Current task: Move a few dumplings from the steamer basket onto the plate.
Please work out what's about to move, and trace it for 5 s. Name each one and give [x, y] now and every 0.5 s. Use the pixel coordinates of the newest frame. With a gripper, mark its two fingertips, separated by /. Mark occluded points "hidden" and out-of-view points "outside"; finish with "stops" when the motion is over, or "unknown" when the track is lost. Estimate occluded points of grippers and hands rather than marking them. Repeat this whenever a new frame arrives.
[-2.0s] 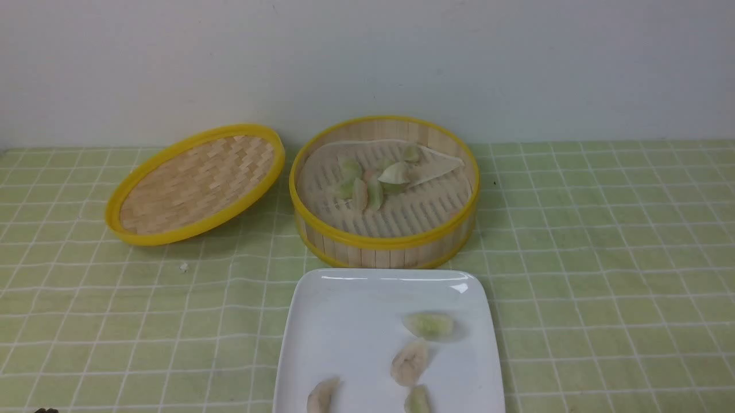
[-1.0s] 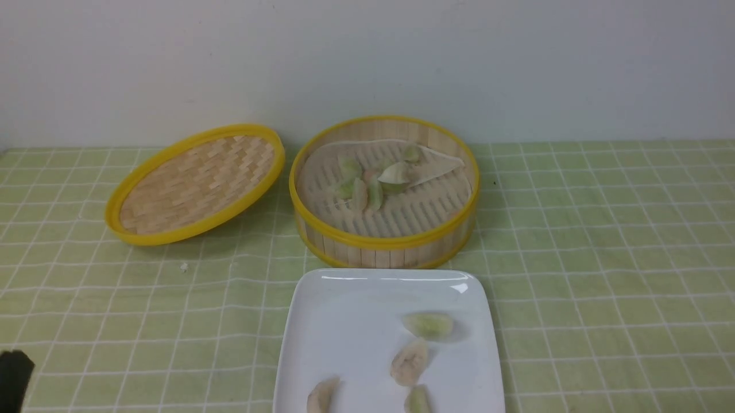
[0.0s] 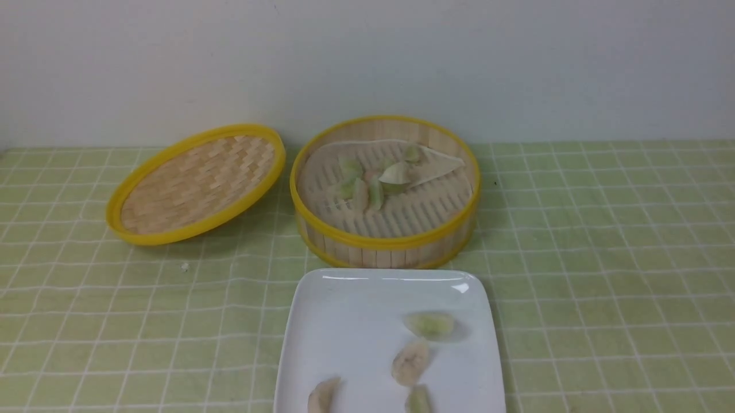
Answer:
green dumpling: [346, 188] [346, 188] [346, 188] [346, 188] hidden [293, 98] [304, 274] [319, 329] [335, 342] [351, 356] [351, 356]
robot's left gripper: outside [207, 187]/[207, 187] [317, 160]/[317, 160] [323, 173]/[345, 190] [345, 188]/[354, 197] [307, 111]/[319, 119] [299, 284]/[313, 292] [330, 314]/[361, 336] [270, 247]/[271, 248] [158, 260]/[158, 260] [111, 243]/[111, 243]
robot's right gripper: outside outside outside outside outside outside outside [702, 222]/[702, 222] [531, 143]/[537, 142] [403, 165]/[427, 150] [388, 186]/[415, 168]

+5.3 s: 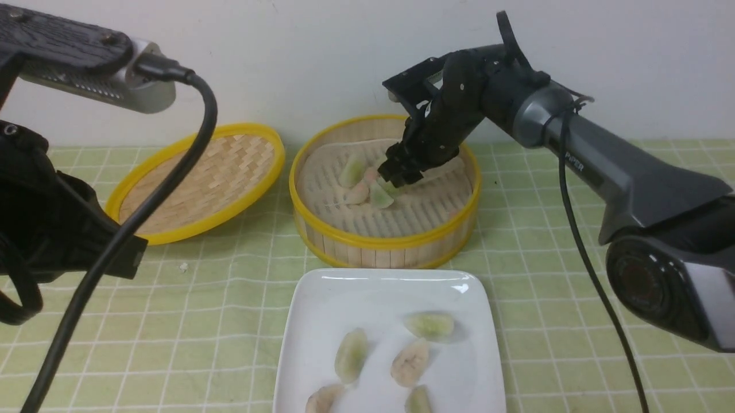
pale cream dumpling: hidden hidden hidden [466, 353] [468, 374] [469, 382] stops
robot's left gripper: [110, 243]/[110, 243] [108, 243]/[108, 243] [99, 242]/[99, 242] [115, 252]/[115, 252] [116, 252]/[116, 252] [156, 225]/[156, 225] [170, 208]/[170, 208] [67, 235]/[67, 235] [48, 271]/[48, 271] [53, 317]/[53, 317] outside
robot's right gripper: [395, 179]/[416, 167] [396, 94]/[422, 84] [464, 313]/[492, 304] [440, 345]/[476, 333] [497, 245]/[522, 236] outside outside outside stops

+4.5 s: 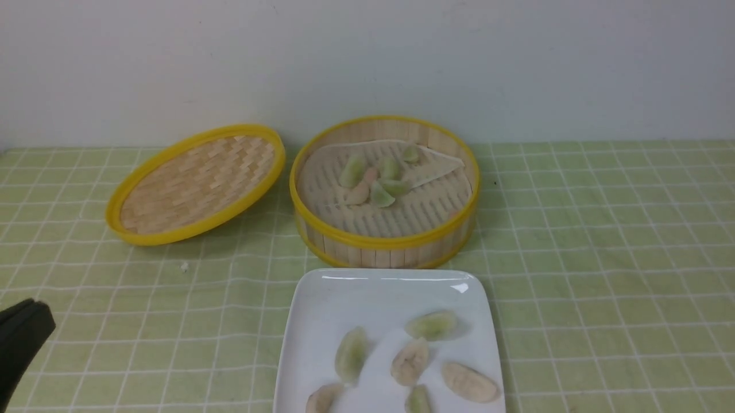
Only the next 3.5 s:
robot's left gripper: [53, 317]/[53, 317] outside stops

